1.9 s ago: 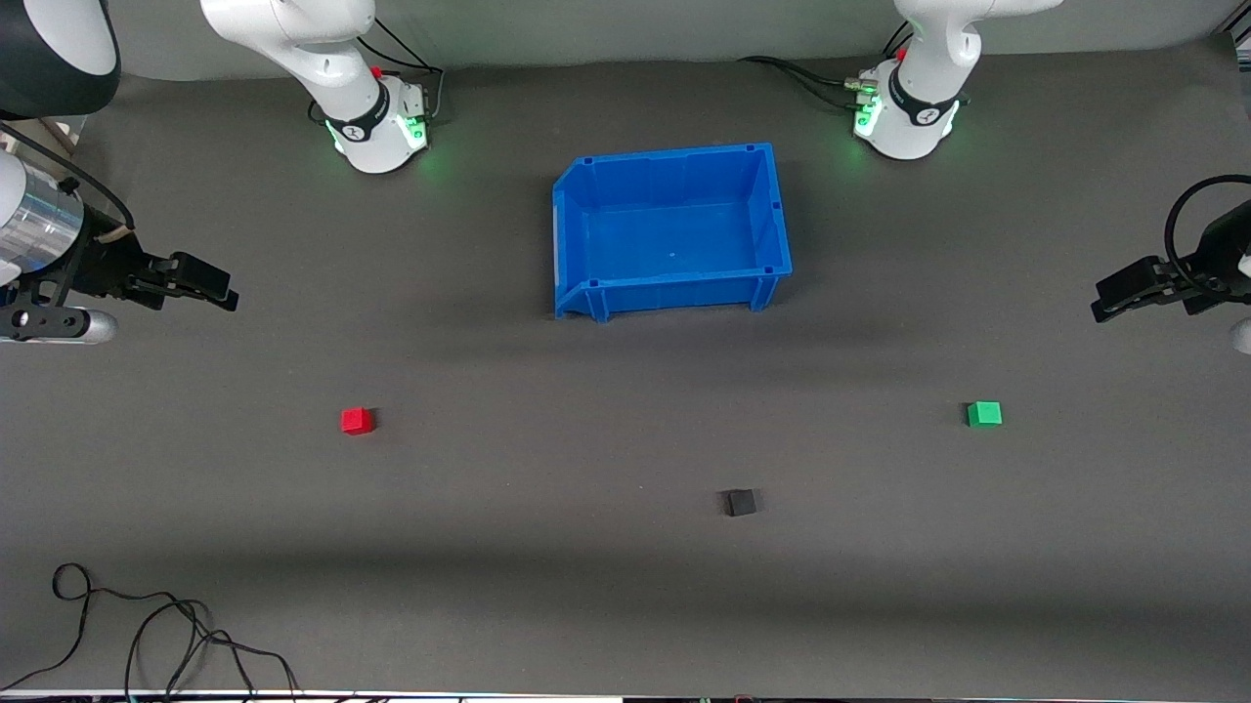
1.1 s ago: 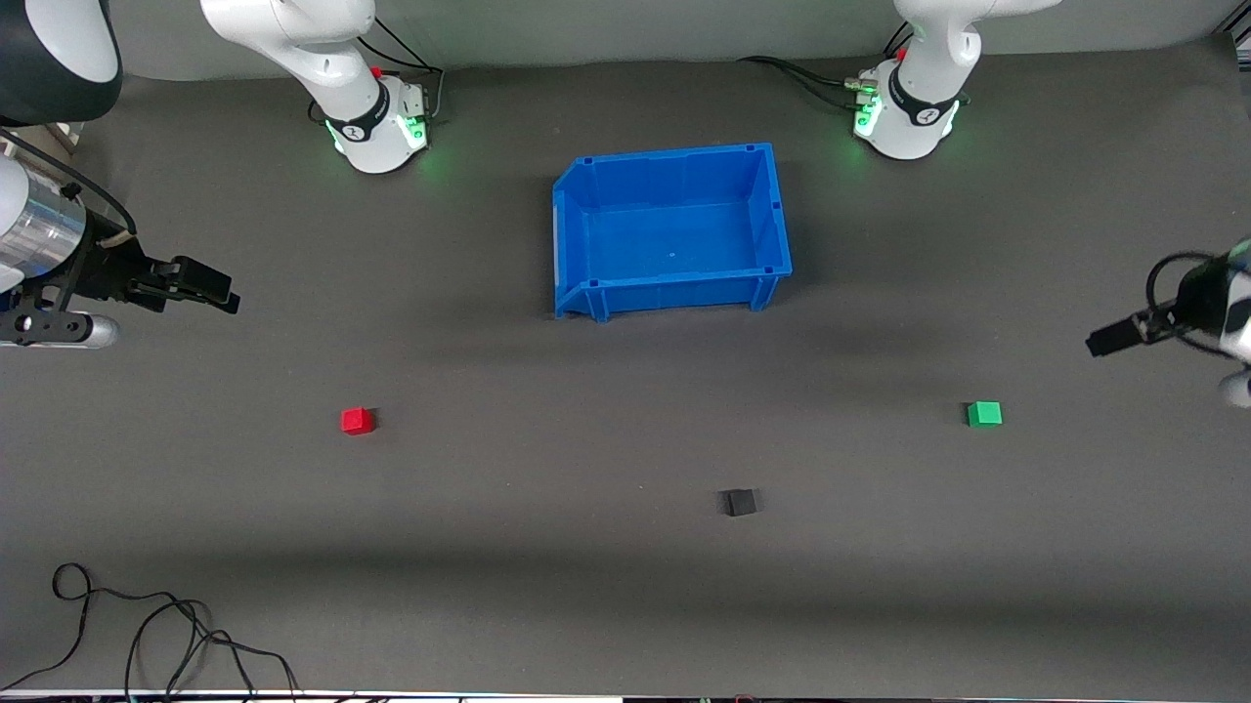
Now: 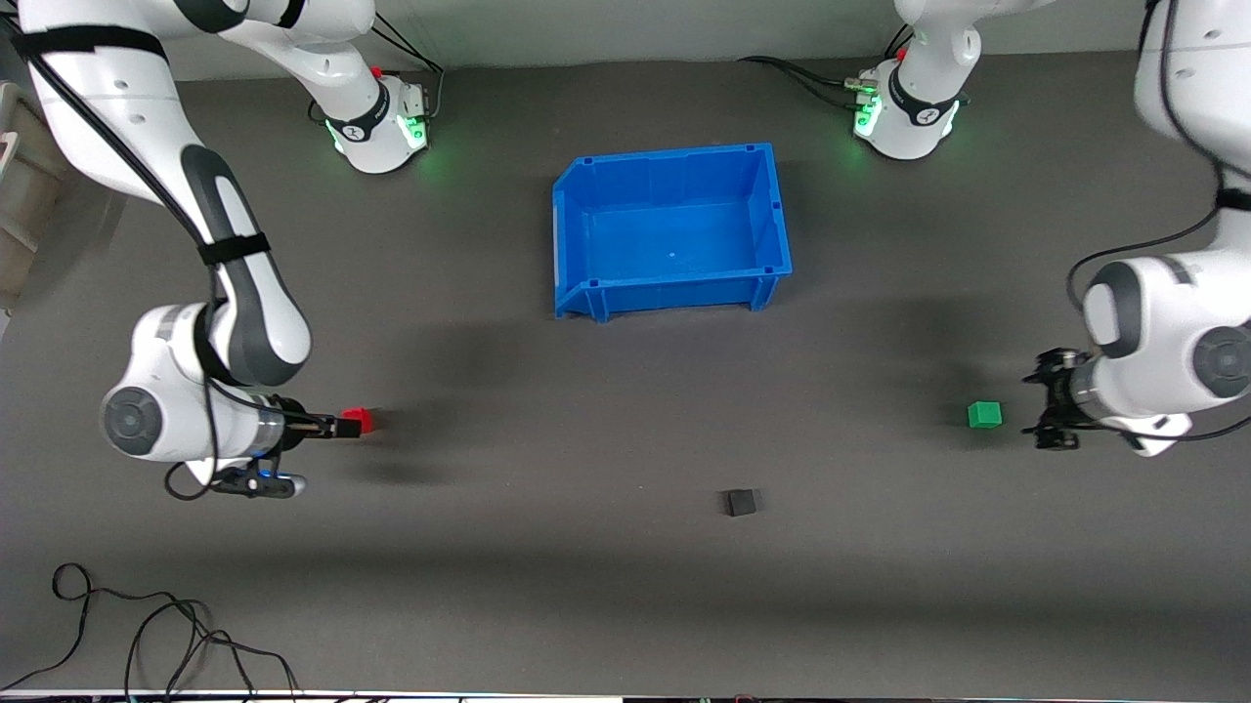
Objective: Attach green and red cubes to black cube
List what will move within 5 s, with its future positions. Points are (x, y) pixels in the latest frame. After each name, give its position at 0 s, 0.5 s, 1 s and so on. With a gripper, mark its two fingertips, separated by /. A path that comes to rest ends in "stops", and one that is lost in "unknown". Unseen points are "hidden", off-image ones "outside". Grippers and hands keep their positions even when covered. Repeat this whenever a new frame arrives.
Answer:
red cube: (358, 420) (358, 420) (358, 420) (364, 420) (364, 421) (380, 427) (461, 434) (546, 440) (574, 442) (601, 444) (620, 437)
green cube: (983, 414) (983, 414) (983, 414) (979, 424) (927, 461) (866, 500) (830, 502) (791, 502) (752, 494) (714, 485) (682, 474)
black cube: (739, 502) (739, 502) (739, 502) (739, 502) (739, 502) (739, 502) (739, 502) (735, 501) (711, 493) (687, 485) (661, 474)
robot's left gripper: (1029, 431)/(1030, 383) (1004, 443)/(1000, 399) (992, 437)/(990, 402) (993, 437)/(992, 416) (926, 476)/(923, 452) (885, 520)/(878, 497) (841, 515)/(836, 492) (801, 516)/(798, 494) (775, 513)/(773, 491) (725, 501)/(724, 480) (690, 488)/(690, 467)
robot's right gripper: (307, 425)/(358, 429) (329, 430)/(377, 434) (342, 429)/(388, 433) (356, 432)/(377, 433) (354, 432)/(374, 435) (362, 431)/(375, 448) (455, 430)/(460, 453) (548, 436)/(549, 459) (581, 444)/(580, 468) (599, 444)/(597, 467) (613, 431)/(611, 454)

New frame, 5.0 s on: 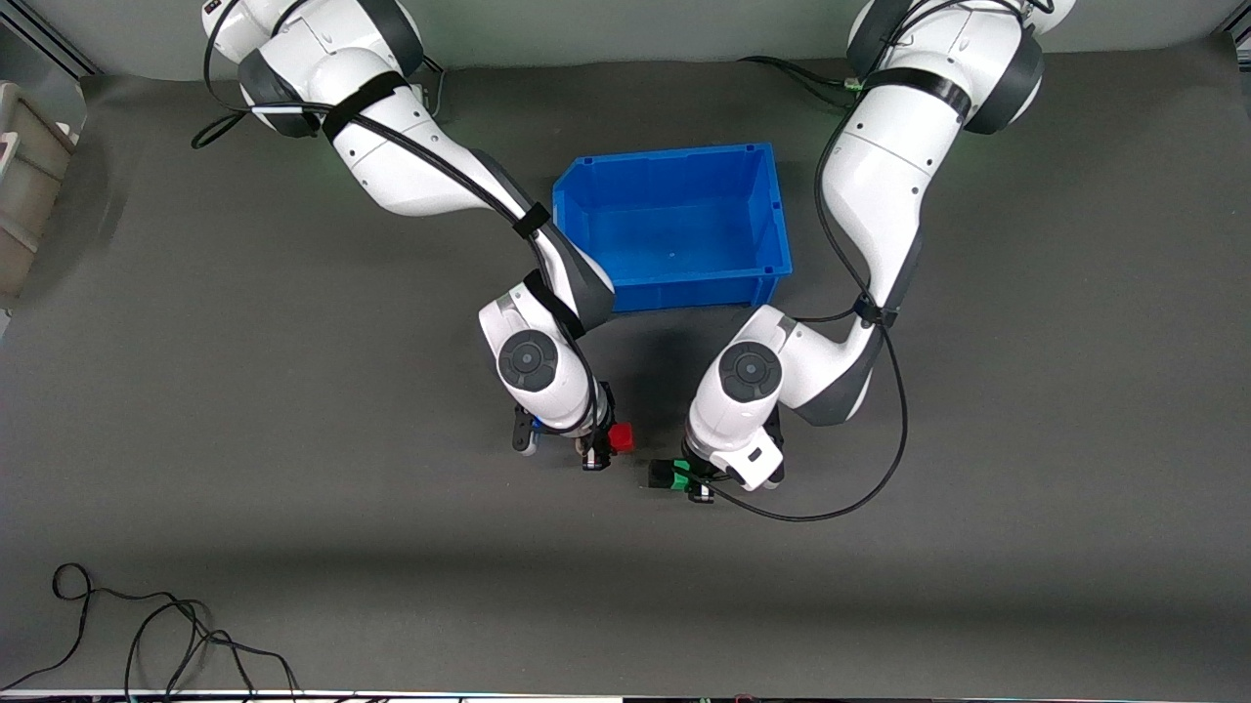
green cube: (682, 475) (675, 462) (667, 453) stops
black cube: (661, 475) (654, 460) (645, 452) stops
robot's left gripper: (690, 488)/(690, 467) (685, 475)/(685, 454) (674, 467)/(675, 445) (676, 466)/(677, 445) (671, 463)/(673, 442) (672, 466)/(675, 436) (675, 478)/(678, 427) (701, 486)/(707, 432) (814, 466)/(845, 412) (1027, 417)/(1089, 387) (1099, 362)/(1177, 361)
robot's right gripper: (613, 431)/(611, 454) (611, 436)/(609, 458) (614, 440)/(611, 462) (617, 438)/(614, 460) (625, 430)/(620, 473) (626, 426)/(620, 477) (626, 428)/(620, 479) (627, 428)/(621, 479) (603, 426)/(602, 482) (449, 361)/(473, 422) (289, 311)/(347, 350)

